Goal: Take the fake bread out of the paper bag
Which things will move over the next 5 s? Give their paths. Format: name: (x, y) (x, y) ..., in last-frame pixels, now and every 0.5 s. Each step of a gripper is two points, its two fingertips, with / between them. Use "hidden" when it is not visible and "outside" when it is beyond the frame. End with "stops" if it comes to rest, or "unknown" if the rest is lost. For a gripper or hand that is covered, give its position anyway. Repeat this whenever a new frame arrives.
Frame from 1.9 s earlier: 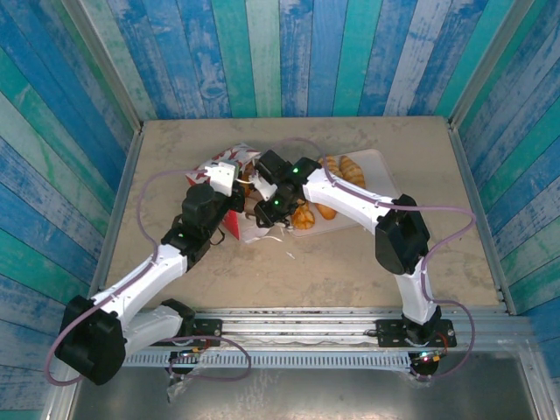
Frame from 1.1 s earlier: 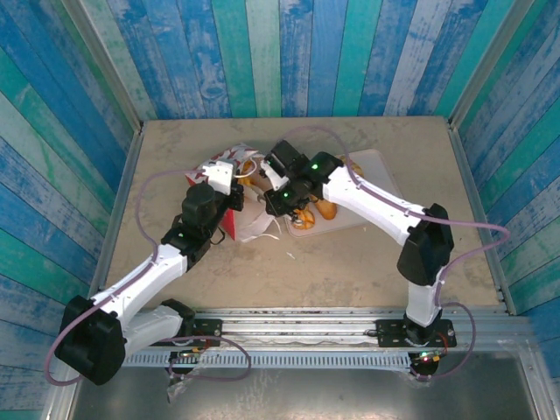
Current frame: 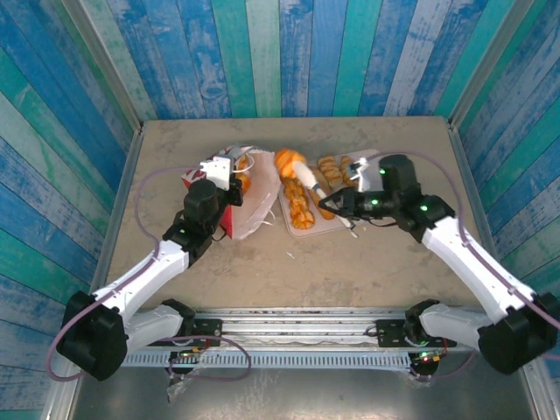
white-tipped metal tongs: (324, 198) (369, 191) (395, 186) (392, 185) (389, 184) (390, 186) (390, 188) (390, 189) (386, 187) (386, 185) (390, 185)
round striped bun: (290, 163) (345, 157) (378, 155) (374, 157) (371, 159) (372, 163) (373, 166) (373, 168) (370, 165) stops
robot's right gripper: (320, 204)/(324, 206) (382, 184)/(385, 189) (391, 188)/(392, 194) (390, 187)/(391, 194) (385, 185)/(387, 192) (380, 184)/(382, 193) (383, 186)/(385, 198) (385, 191)/(387, 203) (379, 186)/(383, 198) (379, 188)/(383, 201) (384, 187)/(389, 201)

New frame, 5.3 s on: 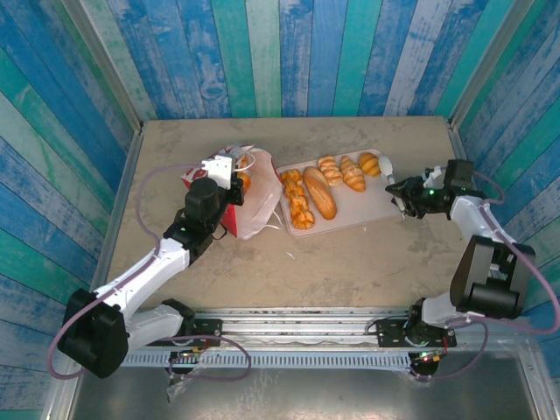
white-tipped metal tongs: (393, 186) (349, 196) (315, 204) (284, 209) (269, 210) (264, 208) (258, 204) (248, 195) (256, 201) (271, 211) (286, 221)
square toast bread: (238, 182) (239, 184) (240, 184) (242, 184) (242, 183) (240, 182) hidden hidden (238, 181) (249, 186) (259, 191)
robot's left gripper: (237, 167)/(237, 167) (236, 170)/(236, 170) (238, 170)/(238, 170) (243, 171)/(243, 171) (245, 173)/(245, 173) (248, 175)/(248, 175) (249, 176)/(249, 176) (250, 176)/(250, 176) (247, 174)/(247, 174) (243, 173)/(243, 173) (240, 169)/(240, 169)
robot's right gripper: (387, 189)/(392, 200) (358, 191)/(366, 194) (304, 225)/(314, 223) (278, 225)/(287, 225) (265, 221)/(276, 222) (261, 212)/(272, 215) (255, 212)/(267, 215) (249, 207)/(261, 210) (256, 211)/(262, 212) (267, 220)/(274, 221) (278, 226)/(285, 226)

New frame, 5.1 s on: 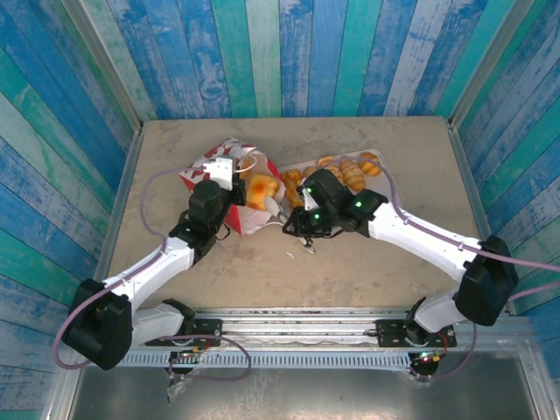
white-tipped metal tongs: (289, 223) (319, 226) (350, 223) (379, 217) (375, 218) (371, 219) (374, 215) (378, 210) (381, 207) (373, 203) (366, 197)
square toast bread: (262, 192) (290, 189) (323, 188) (356, 193) (353, 204) (346, 207) (347, 207) (350, 207) (351, 207) (347, 207) (345, 207)
robot's right gripper: (284, 230)/(291, 230) (311, 233)/(318, 232) (372, 224)/(381, 224) (376, 226)/(384, 225) (370, 232)/(378, 231) (366, 234)/(373, 232) (363, 234)/(379, 229) (371, 219)/(388, 218) (380, 216)/(388, 216) (367, 213)/(374, 213) (364, 209)/(371, 209)

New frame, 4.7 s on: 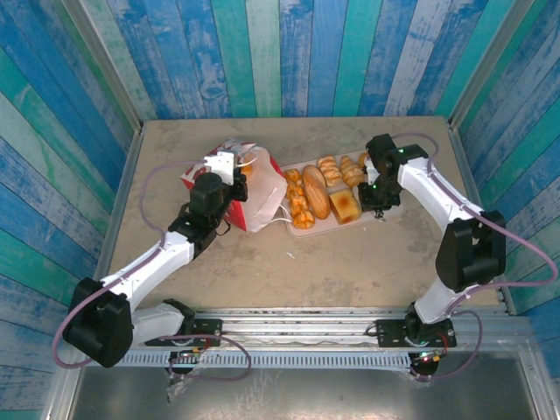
white-tipped metal tongs: (368, 201) (365, 194) (338, 197) (294, 211) (277, 211) (271, 207) (263, 208) (252, 209) (247, 209) (241, 205) (242, 205)
ring-shaped bread: (240, 168) (245, 170) (251, 171) (255, 173) (252, 175) (252, 174) (253, 172) (254, 171) (254, 171) hidden hidden
robot's right gripper: (363, 210)/(370, 210) (368, 203)/(375, 204) (334, 200)/(341, 200) (289, 221)/(296, 220) (273, 215)/(280, 215) (267, 216)/(275, 215) (261, 218)/(270, 217) (251, 220)/(260, 218) (245, 221)/(257, 219) (240, 218)/(254, 216) (240, 218)/(254, 216)

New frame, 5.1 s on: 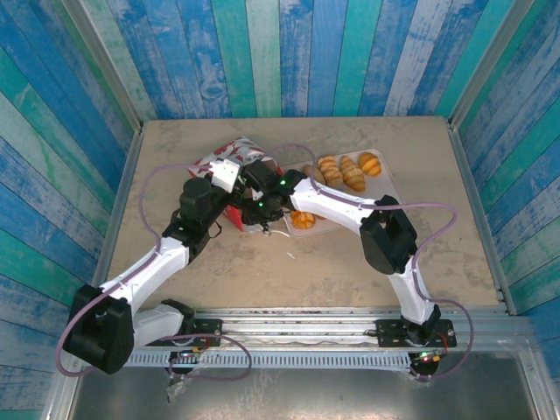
red and white paper bag: (236, 182) (236, 181) (236, 180) (232, 179) (228, 179) (225, 179) (224, 188) (227, 187) (228, 185) (228, 181) (225, 179)
white-tipped metal tongs: (242, 206) (248, 198) (253, 191) (244, 187) (236, 185) (230, 187) (237, 198) (244, 201) (258, 204) (278, 207) (305, 206)
ring-shaped bread: hidden hidden (251, 170) hidden hidden hidden hidden hidden (237, 184) (248, 184) (272, 176)
robot's left gripper: (243, 168)/(243, 168) (244, 169)/(244, 169) (246, 169)/(246, 169) (246, 170)/(246, 170) (244, 171)/(244, 171) (244, 171)/(244, 171) (236, 176)/(236, 176) (234, 174)/(235, 174) (233, 169)/(233, 170) (230, 165)/(230, 165) (232, 164)/(232, 164)
robot's right gripper: (244, 220)/(258, 218) (257, 207)/(272, 207) (259, 198)/(273, 200) (251, 191)/(264, 193) (242, 191)/(257, 193) (242, 195)/(250, 196) (247, 207)/(254, 207) (248, 210)/(255, 209) (259, 213)/(267, 212) (278, 215)/(286, 214) (300, 217)/(308, 215)

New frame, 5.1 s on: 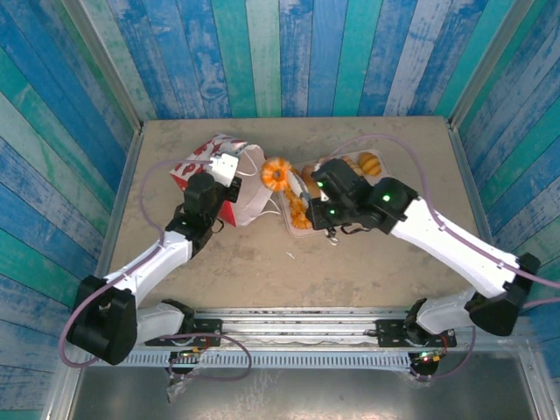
red and white paper bag: (224, 178) (225, 178) (226, 179) (228, 179) (228, 179) (228, 179) (229, 179) (234, 181) (236, 181) stops
white-tipped metal tongs: (311, 206) (388, 202) (391, 209) (393, 215) (392, 215) (389, 216) (387, 217) (384, 213) (347, 210) (298, 207) (265, 205)
ring-shaped bread: (277, 174) (372, 165) (374, 180) (376, 195) (376, 199) (372, 202) stops
robot's left gripper: (232, 164)/(232, 164) (232, 164)/(232, 164) (234, 164)/(234, 164) (235, 165)/(235, 165) (236, 165)/(236, 165) (236, 165)/(236, 165) (237, 165)/(237, 165) (238, 165)/(238, 165) (240, 167)/(240, 167) (243, 165)/(243, 165) (247, 168)/(247, 168)
robot's right gripper: (308, 214)/(316, 213) (381, 207)/(390, 209) (391, 230)/(400, 233) (389, 231)/(397, 233) (387, 223)/(395, 226) (384, 226)/(392, 228) (382, 224)/(397, 229) (380, 220)/(390, 223) (324, 219)/(332, 219) (281, 227)/(289, 226) (258, 213)/(266, 212)

